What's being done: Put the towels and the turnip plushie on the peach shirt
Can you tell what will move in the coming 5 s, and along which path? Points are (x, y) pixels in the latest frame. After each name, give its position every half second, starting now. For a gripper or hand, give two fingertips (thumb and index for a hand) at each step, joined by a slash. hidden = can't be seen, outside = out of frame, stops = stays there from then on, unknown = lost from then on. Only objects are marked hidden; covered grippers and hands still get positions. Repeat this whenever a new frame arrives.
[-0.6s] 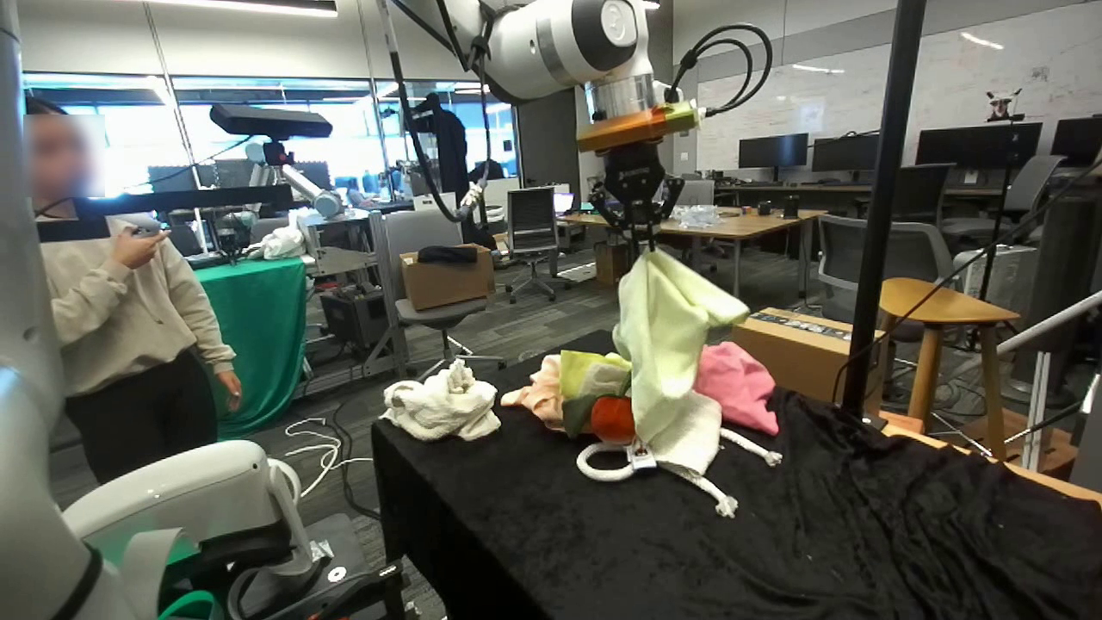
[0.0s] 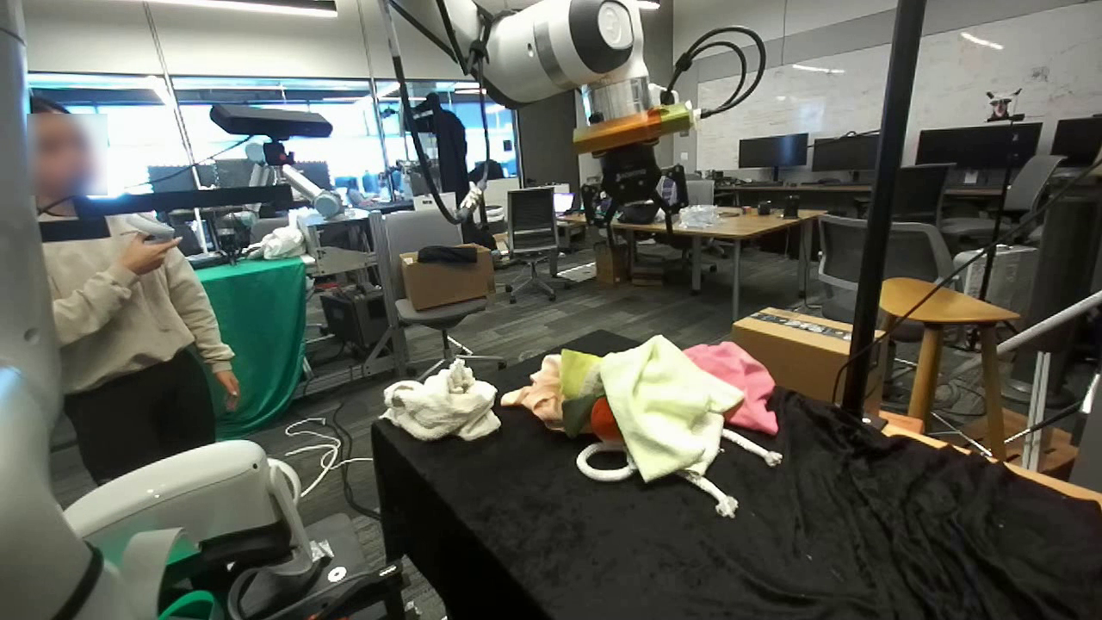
human hand on the left: (146, 234)/(181, 239) (122, 247)/(155, 256) (98, 260)/(129, 272) (99, 262)/(133, 271) (101, 266)/(133, 275) (102, 271)/(134, 281) (103, 276)/(136, 286) outside outside outside (108, 285)/(133, 289)
human hand on the right: (236, 393)/(234, 408) (196, 391)/(197, 404) (157, 389)/(160, 400) (156, 379)/(161, 391) (158, 374)/(162, 386) (155, 373)/(158, 385) (149, 375)/(150, 387) stops
gripper: (670, 239)/(619, 250) (671, 257)/(613, 265) (638, 314)/(581, 316) (566, 343)/(515, 337) (503, 346)/(462, 333) (475, 360)/(437, 345) (455, 376)/(422, 358) (452, 381)/(422, 362) (451, 388)/(421, 368) (451, 392)/(423, 376) (442, 395)/(432, 389)

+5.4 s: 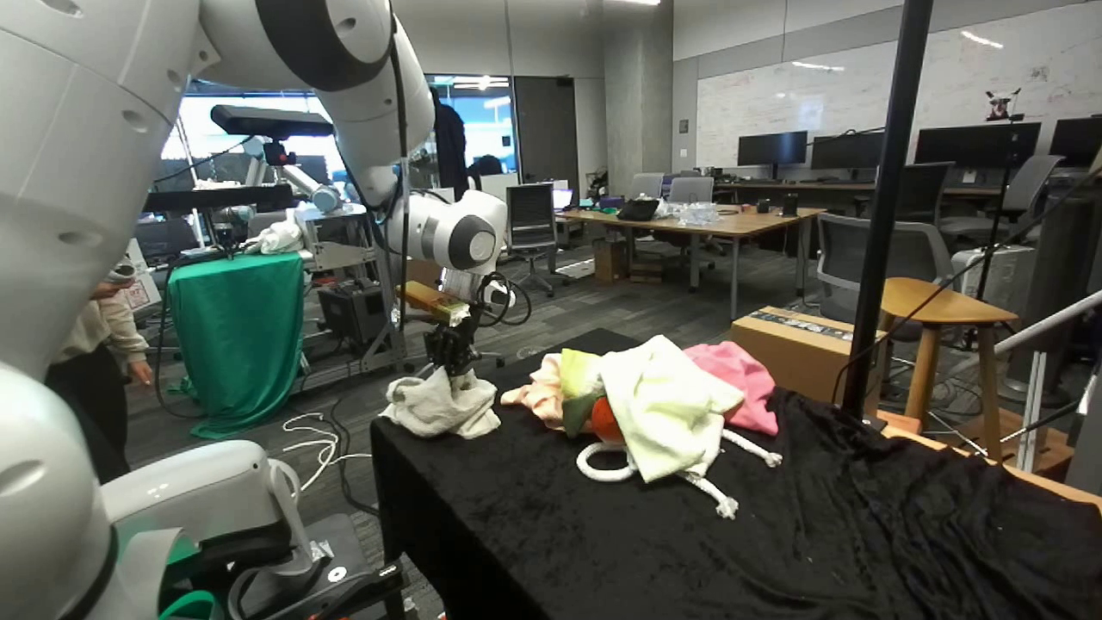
white towel: (443, 403) (460, 383) (490, 368) (530, 360) (563, 362) (569, 379) stops
human hand on the left: (110, 281)/(134, 282) (97, 265)/(122, 264) (85, 250)/(114, 248) (95, 244)/(128, 243) (127, 251)/(160, 255) (125, 263)/(161, 267) (95, 254)/(131, 256) outside outside outside outside
human hand on the right: (146, 375)/(148, 387) (153, 374)/(156, 386) (158, 376)/(161, 388) (158, 381)/(162, 394) (153, 386)/(155, 400) (151, 388)/(150, 404) (153, 390)/(152, 406) stops
gripper: (445, 390)/(441, 388) (476, 355)/(472, 352) (512, 317)/(508, 314) (548, 290)/(543, 287) (594, 291)/(588, 290) (623, 306)/(609, 305) (658, 316)/(619, 315) (630, 312)/(586, 303) (568, 263)/(527, 255) (521, 247)/(485, 238) (503, 272)/(473, 255)

